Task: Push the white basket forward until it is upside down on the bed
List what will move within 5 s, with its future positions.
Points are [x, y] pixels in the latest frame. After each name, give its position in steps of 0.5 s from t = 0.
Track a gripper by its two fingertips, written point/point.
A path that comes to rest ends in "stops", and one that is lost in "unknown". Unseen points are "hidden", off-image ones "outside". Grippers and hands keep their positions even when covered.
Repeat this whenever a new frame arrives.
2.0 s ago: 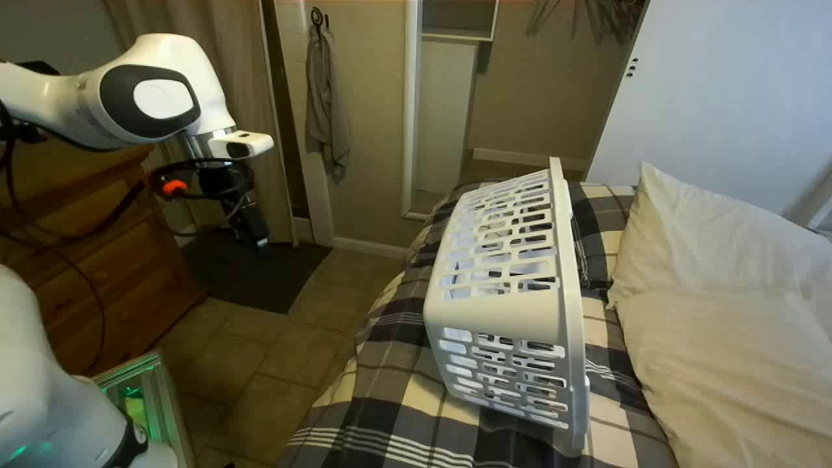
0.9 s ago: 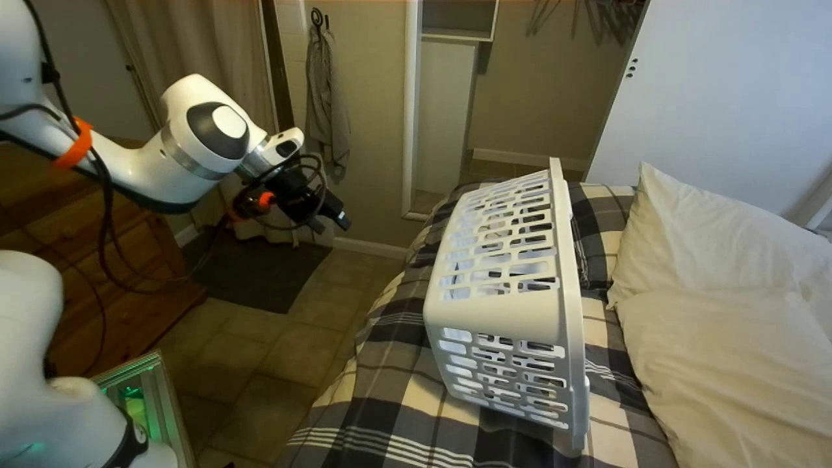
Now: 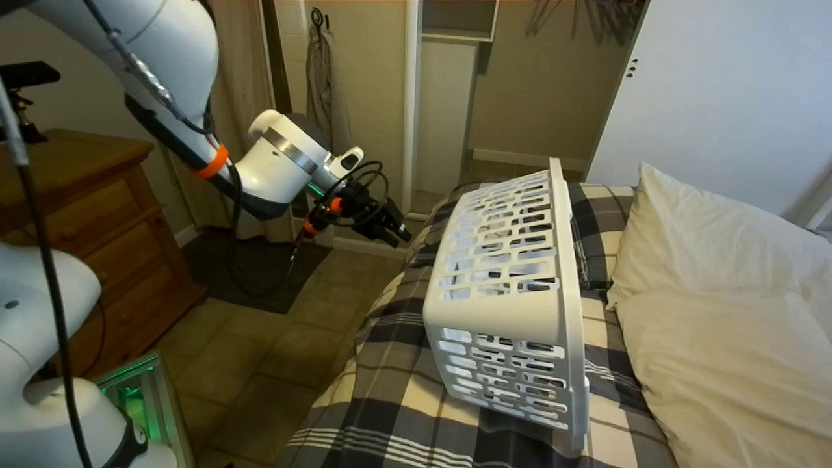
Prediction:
white laundry basket: [510, 300] [510, 300] [510, 300] [511, 301] [537, 304] [567, 308] [594, 311] [620, 313] [635, 315] [655, 319] [679, 325]
gripper: [409, 237]/[398, 243] [412, 253]/[409, 254] [419, 257]/[419, 258] [436, 261]/[436, 261] [465, 249]/[465, 249] [489, 249]/[489, 249] [515, 235]/[515, 235] [544, 232]/[544, 232] [563, 218]/[563, 218] [603, 213]/[603, 213] [636, 269]/[636, 269]

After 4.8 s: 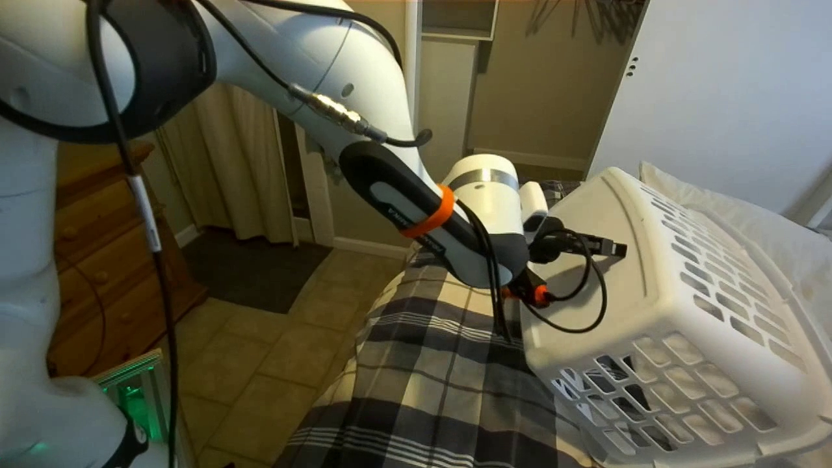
white laundry basket: [675, 324] [686, 327] [691, 330] [698, 333] [700, 336] [697, 338] [689, 339] stops
gripper: [620, 250]/[620, 250] [661, 274]/[660, 274] [672, 274]/[672, 274] [707, 284]/[707, 284] [708, 301]/[708, 301] [705, 315]/[705, 315] [715, 322]/[715, 322] [721, 326]/[713, 307] [718, 288]/[696, 251] [699, 268]/[674, 233] [619, 247]/[602, 222]

